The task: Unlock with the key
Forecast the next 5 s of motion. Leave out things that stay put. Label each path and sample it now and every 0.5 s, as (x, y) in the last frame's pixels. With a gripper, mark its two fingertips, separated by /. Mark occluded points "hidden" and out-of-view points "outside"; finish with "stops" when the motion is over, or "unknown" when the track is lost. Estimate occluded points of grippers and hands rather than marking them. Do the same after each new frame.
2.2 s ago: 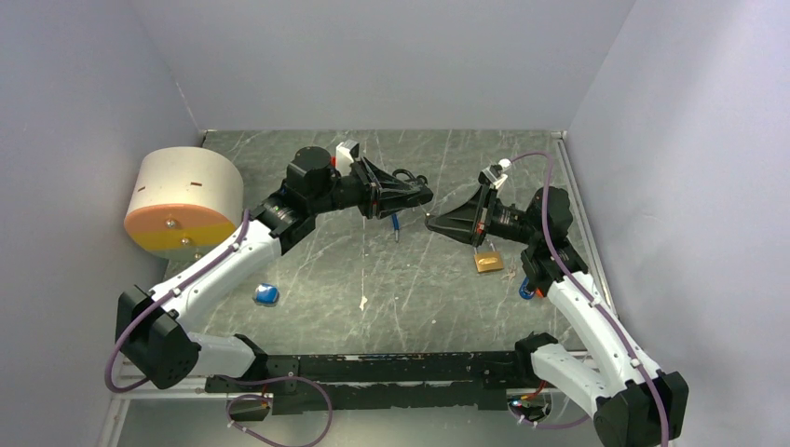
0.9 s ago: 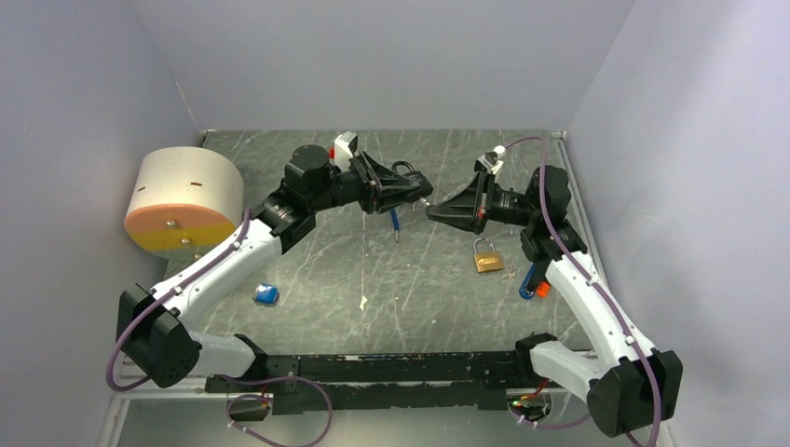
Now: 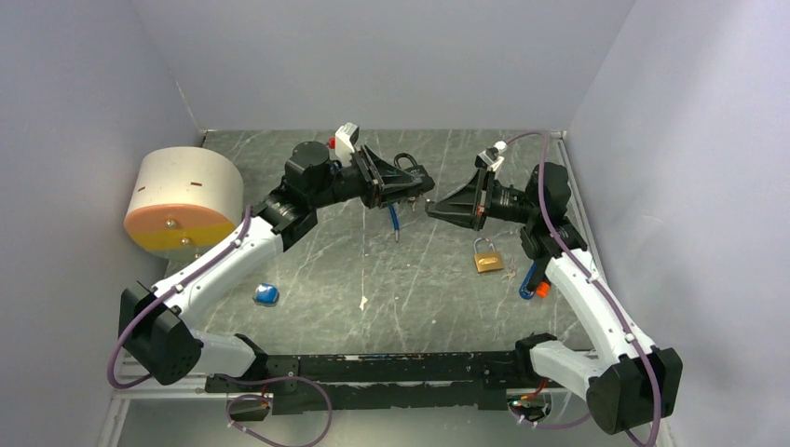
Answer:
black padlock: (415, 174) (409, 166) (407, 165) (406, 163) (404, 161) (403, 161) (403, 161) (405, 163) (404, 162) (391, 149) (373, 145)
robot's left gripper: (419, 187)/(421, 181) (416, 176)/(417, 170) (415, 181)/(418, 175) (415, 183)/(418, 179) (414, 174)/(416, 172) (418, 178)/(420, 175) (417, 184)/(421, 179) (410, 180)/(414, 172) (412, 173)/(413, 171) (411, 158)/(413, 156) (378, 152)/(381, 146)
robot's right gripper: (428, 209)/(428, 209) (423, 192)/(423, 193) (431, 194)/(431, 195) (433, 196)/(433, 197) (429, 191)/(429, 192) (428, 189)/(429, 189) (426, 193)/(426, 194) (425, 201)/(425, 201) (424, 199)/(424, 199) (428, 195)/(428, 195) (426, 201)/(426, 202)

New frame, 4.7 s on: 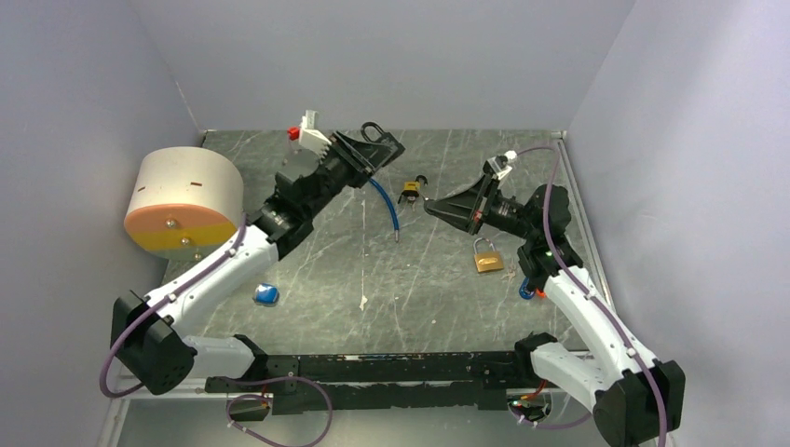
black padlock: (385, 142) (379, 150) (390, 159) (390, 163) (389, 162) (386, 159) (383, 157) (381, 154) (381, 151) stops
key with black head: (428, 204) (420, 194) (406, 184) (401, 184) (396, 185) (394, 183) (391, 178) (391, 175) stops
robot's left gripper: (389, 150)/(393, 146) (384, 160)/(385, 152) (394, 167)/(395, 158) (394, 171)/(394, 162) (394, 171)/(394, 163) (390, 169)/(391, 161) (387, 169)/(388, 161) (387, 162)/(387, 154) (388, 160)/(388, 152) stops
robot's right gripper: (428, 204)/(428, 205) (416, 197)/(416, 197) (408, 190)/(408, 190) (402, 188)/(402, 189) (398, 190)/(398, 190) (394, 186)/(394, 186) (390, 183)/(390, 183) (392, 176)/(392, 177) (393, 176)/(393, 177) (392, 173)/(392, 174) (390, 169)/(390, 170)

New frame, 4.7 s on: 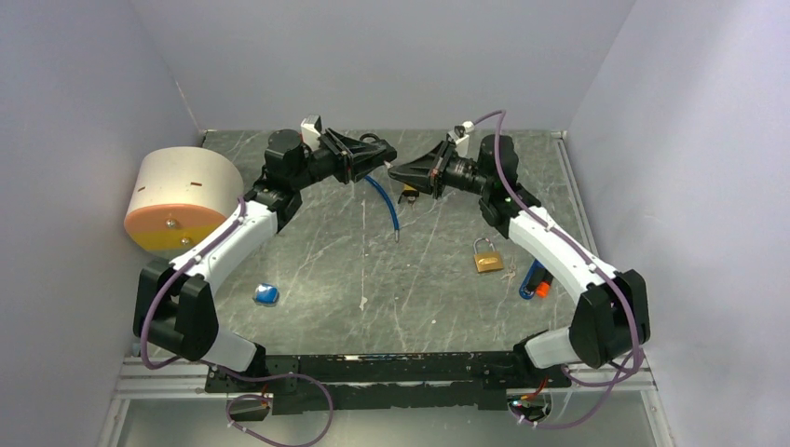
black padlock: (379, 148) (377, 147) (376, 145) (379, 144) (383, 142) (383, 145) (380, 148) (372, 148) (364, 148) (373, 159) (378, 172)
key with black head: (391, 170) (389, 171) (388, 171) (393, 170) (398, 170) (397, 172) (394, 174) (386, 172) (377, 169) (390, 171) (403, 182)
robot's left gripper: (386, 158)/(386, 150) (384, 158)/(385, 150) (382, 157)/(383, 151) (387, 153)/(389, 147) (391, 152)/(392, 145) (396, 162)/(397, 155) (388, 159)/(390, 152) (381, 162)/(383, 155) (371, 156)/(372, 149) (379, 167)/(380, 160) (387, 177)/(387, 171)

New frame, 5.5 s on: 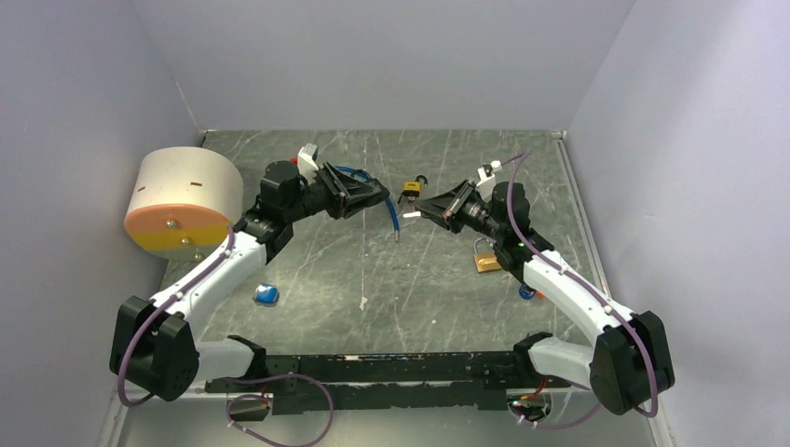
black padlock: (372, 190) (362, 251) stops
key with black head: (416, 214) (425, 220) (426, 227) (419, 227) (411, 224) (405, 220) (406, 220) (404, 233) (399, 254) (398, 254) (396, 261)
robot's left gripper: (376, 195)/(379, 189) (365, 256)/(371, 250) (367, 263)/(374, 257) (336, 275)/(354, 255) (379, 235)/(389, 221) (398, 217)/(399, 214) (400, 217)/(400, 217) (399, 227)/(399, 227) (393, 247)/(393, 247) (392, 245)/(393, 245) (345, 219)/(370, 208)
robot's right gripper: (416, 204)/(416, 204) (423, 219)/(424, 219) (425, 226)/(425, 226) (426, 227)/(426, 227) (400, 221)/(400, 221) (395, 209)/(395, 209) (402, 200)/(405, 212) (415, 232)/(413, 225) (401, 252)/(399, 247) (395, 259)/(395, 259) (396, 266)/(396, 266)

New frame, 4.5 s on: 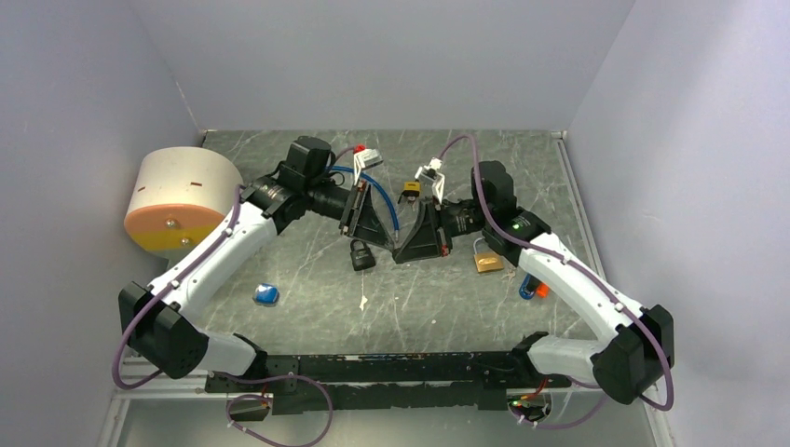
black padlock: (362, 254) (362, 254) (362, 254) (362, 254) (361, 254) (355, 250) (348, 246) (333, 234) stops
key with black head: (397, 254) (396, 262) (405, 274) (401, 275) (401, 275) (401, 277) (401, 279) (375, 272) (353, 264) (348, 260) (347, 259)
robot's left gripper: (392, 244)/(393, 245) (343, 221)/(369, 209) (340, 257)/(372, 249) (349, 258)/(377, 245) (352, 260)/(375, 250) (351, 266)/(374, 259) (338, 258)/(356, 255) (315, 244)/(334, 242) (331, 243)/(350, 234) stops
robot's right gripper: (395, 258)/(395, 258) (396, 267)/(396, 267) (402, 277)/(403, 277) (398, 277)/(398, 277) (397, 276)/(398, 276) (399, 279)/(399, 279) (399, 283)/(399, 283) (376, 280)/(376, 280) (352, 271)/(353, 271) (346, 264)/(346, 264) (345, 262)/(345, 262)

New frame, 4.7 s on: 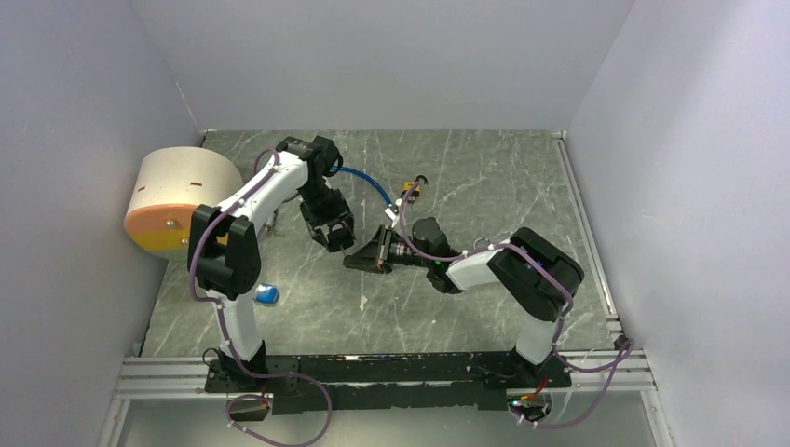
key with black head: (347, 259) (346, 258) (346, 257) (343, 252) (346, 246) (352, 243) (354, 247) (354, 250) (352, 252) (354, 254) (361, 261)
robot's left gripper: (334, 249)/(353, 239) (334, 248)/(353, 238) (334, 247)/(352, 237) (332, 244)/(350, 234) (336, 237)/(353, 226) (342, 236)/(358, 224) (342, 239)/(359, 227) (339, 245)/(357, 235) (340, 248)/(356, 236) (339, 247)/(354, 234) (347, 258)/(364, 246)
robot's right gripper: (345, 262)/(345, 263) (345, 262)/(345, 262) (343, 261)/(344, 261) (341, 255)/(342, 256) (345, 247)/(345, 248) (353, 247)/(353, 248) (353, 248)/(354, 249) (354, 252)/(354, 253) (352, 255)/(352, 255) (348, 253)/(349, 253) (363, 265)/(364, 265)

